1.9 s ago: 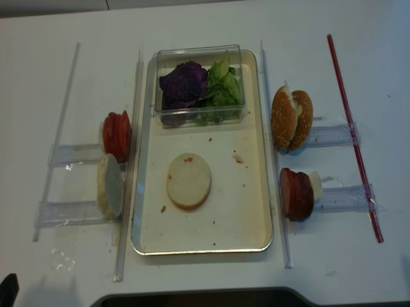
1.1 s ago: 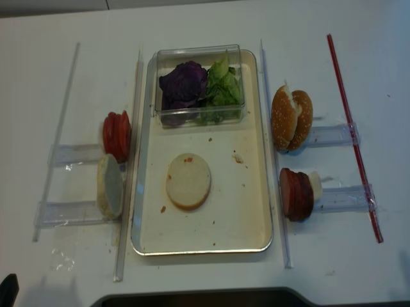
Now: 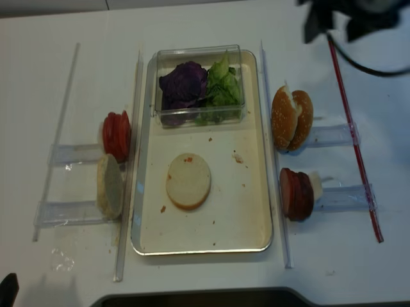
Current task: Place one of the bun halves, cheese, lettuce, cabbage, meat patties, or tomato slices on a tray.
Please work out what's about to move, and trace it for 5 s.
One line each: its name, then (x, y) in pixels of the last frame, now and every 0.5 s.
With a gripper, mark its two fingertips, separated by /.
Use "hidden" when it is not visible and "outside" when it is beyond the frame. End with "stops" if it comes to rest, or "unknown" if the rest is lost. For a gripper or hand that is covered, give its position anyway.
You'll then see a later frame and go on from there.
green lettuce leaf: (223, 83) (223, 83) (223, 84) (223, 86) (224, 87) (222, 84) (215, 65) (215, 59) (202, 124) (196, 165) (193, 175)
right gripper: (307, 42)/(350, 41) (252, 63)/(287, 61) (209, 82)/(238, 80) (209, 95)/(233, 94) (215, 98)/(226, 98) (215, 86)/(219, 86) (211, 54)/(215, 54) (214, 49)/(217, 49) (198, 110)/(202, 110) (187, 153)/(191, 153) (182, 169)/(190, 166)

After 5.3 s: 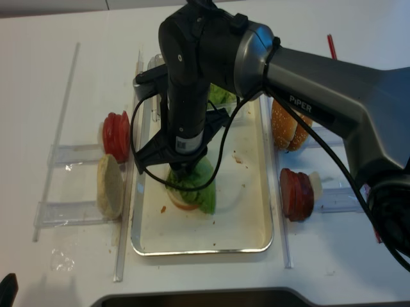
right gripper: (179, 178)/(189, 174) (193, 131)/(218, 124) (208, 84)/(248, 73) (280, 55)/(332, 49) (367, 84)/(406, 85) outside outside outside outside outside outside

